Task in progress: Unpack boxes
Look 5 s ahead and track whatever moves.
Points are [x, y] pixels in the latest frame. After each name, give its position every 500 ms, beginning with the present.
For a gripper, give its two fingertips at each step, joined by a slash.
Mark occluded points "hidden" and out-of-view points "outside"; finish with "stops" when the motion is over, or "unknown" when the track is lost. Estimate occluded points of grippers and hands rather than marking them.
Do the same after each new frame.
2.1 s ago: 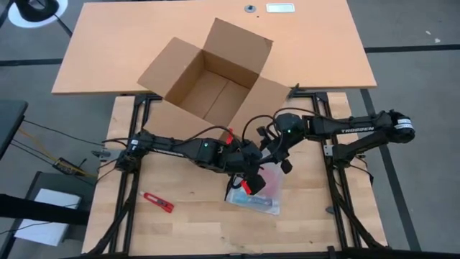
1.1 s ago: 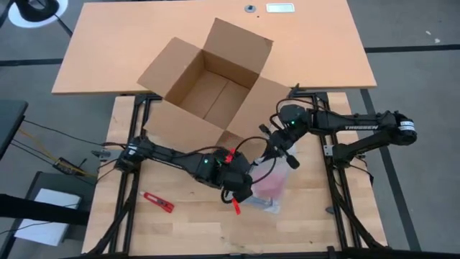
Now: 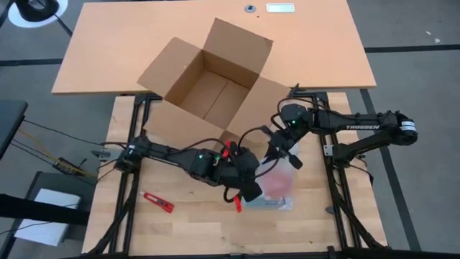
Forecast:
translucent zipper pouch: [268, 176] [269, 175] [270, 173] [272, 175] [270, 178] [270, 179] [268, 180] [252, 179] [240, 169] [239, 159] [240, 161]
robot's left gripper: [255, 167]/[255, 167] [252, 163]/[255, 168] [230, 162]/[235, 169] [217, 194]/[221, 201] [228, 194]/[232, 200] [241, 190]/[244, 196] [241, 199]/[241, 199] [220, 193]/[220, 194] [218, 157]/[218, 157] [208, 155]/[208, 155] [208, 154]/[208, 154]
robot's right gripper: [262, 163]/[262, 163] [260, 159]/[260, 159] [256, 150]/[256, 150] [260, 146]/[260, 146] [260, 146]/[260, 146] [260, 145]/[260, 145] [260, 146]/[260, 146] [263, 153]/[263, 153] [266, 149]/[266, 149] [262, 149]/[263, 144] [264, 147]/[265, 138]

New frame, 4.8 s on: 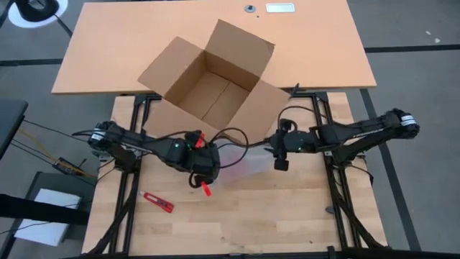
translucent zipper pouch: [239, 163] [240, 160] [240, 158] [240, 158] [240, 158] [239, 158] [240, 161] [243, 166] [248, 170] [239, 179] [230, 186]
robot's left gripper: [208, 155]/[208, 155] [208, 153]/[208, 153] [208, 153]/[208, 153] [208, 152]/[208, 153] [208, 153]/[208, 153] [208, 153]/[208, 153] [209, 154]/[209, 155] [218, 149]/[220, 154] [240, 149]/[243, 156] [244, 175]/[247, 181] [231, 199]/[233, 206]
robot's right gripper: [264, 148]/[265, 140] [268, 147]/[268, 139] [276, 146]/[276, 140] [278, 138]/[278, 132] [272, 142]/[271, 133] [269, 147]/[268, 142] [270, 146]/[270, 144] [270, 145]/[270, 144] [270, 146]/[270, 145] [266, 159]/[266, 158] [256, 178]/[256, 178]

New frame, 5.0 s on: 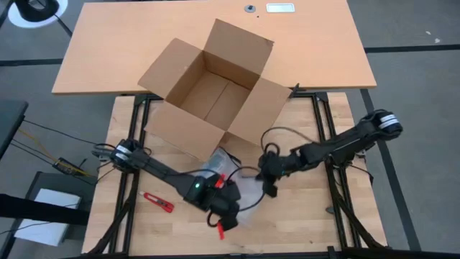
translucent zipper pouch: [230, 186] [219, 187] [214, 187] [214, 187] [214, 188] [215, 188] stops
robot's left gripper: [231, 199]/[233, 206] [224, 211]/[227, 218] [244, 198]/[247, 204] [252, 193]/[255, 199] [250, 187]/[253, 193] [248, 186]/[250, 192] [250, 189]/[250, 189] [258, 194]/[258, 194] [258, 198]/[258, 198] [259, 203]/[259, 203] [256, 212]/[256, 212]
robot's right gripper: [256, 178]/[256, 178] [244, 193]/[244, 189] [275, 189]/[273, 180] [275, 195]/[272, 187] [268, 198]/[266, 189] [265, 199]/[263, 190] [265, 199]/[263, 191] [262, 192]/[261, 184] [260, 199]/[259, 192] [259, 197]/[259, 195] [257, 194]/[257, 194]

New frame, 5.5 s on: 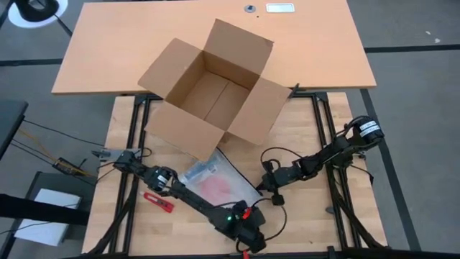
translucent zipper pouch: [218, 189] [217, 189] [211, 190] [206, 191] [205, 191] [205, 191] [205, 191] [208, 192] [210, 194] stops
robot's left gripper: [260, 223]/[260, 224] [253, 218]/[253, 218] [215, 225]/[215, 225] [218, 234]/[220, 235] [244, 223]/[248, 230] [234, 216]/[236, 223] [231, 214]/[234, 220] [237, 214]/[238, 215] [243, 216]/[244, 217] stops
robot's right gripper: [256, 189]/[256, 189] [257, 190]/[257, 190] [247, 207]/[247, 206] [241, 214]/[239, 206] [248, 212]/[244, 201] [253, 208]/[249, 198] [251, 208]/[248, 198] [252, 209]/[248, 199] [252, 220]/[251, 212] stops

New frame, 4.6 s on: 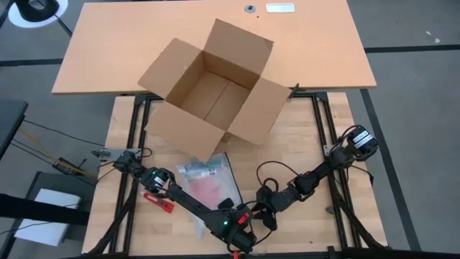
robot's left gripper: [244, 217]/[244, 217] [246, 218]/[246, 218] [246, 220]/[246, 220] [246, 222]/[246, 222] [246, 221]/[246, 221] [246, 220]/[246, 221] [247, 220]/[247, 220] [250, 222]/[251, 222] [248, 227]/[248, 227] [243, 212]/[243, 212] [246, 210]/[246, 211]
robot's right gripper: [251, 218]/[251, 212] [251, 220]/[249, 212] [247, 206]/[246, 198] [251, 213]/[249, 206] [253, 214]/[251, 207] [253, 215]/[251, 208] [251, 217]/[250, 211] [246, 205]/[246, 205] [245, 200]/[245, 199] [250, 206]/[250, 206] [247, 198]/[247, 198]

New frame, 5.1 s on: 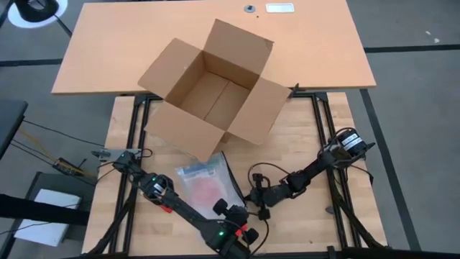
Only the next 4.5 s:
translucent zipper pouch: [213, 193] [214, 191] [219, 195] [223, 199] [226, 199] [226, 199] [222, 192] [226, 185] [235, 183] [240, 182]
robot's left gripper: [246, 210]/[246, 210] [252, 205]/[252, 205] [255, 205]/[255, 206] [264, 197]/[264, 197] [259, 192]/[259, 192] [255, 188]/[255, 188] [248, 181]/[248, 181] [259, 165]/[259, 165] [253, 150]/[253, 150] [245, 158]/[245, 158]
robot's right gripper: [245, 195]/[245, 195] [246, 194]/[246, 194] [247, 194]/[247, 194] [249, 182]/[249, 182] [249, 179]/[249, 179] [256, 184]/[256, 184] [263, 183]/[263, 183] [259, 182]/[259, 182] [263, 184]/[263, 184] [264, 183]/[264, 183]

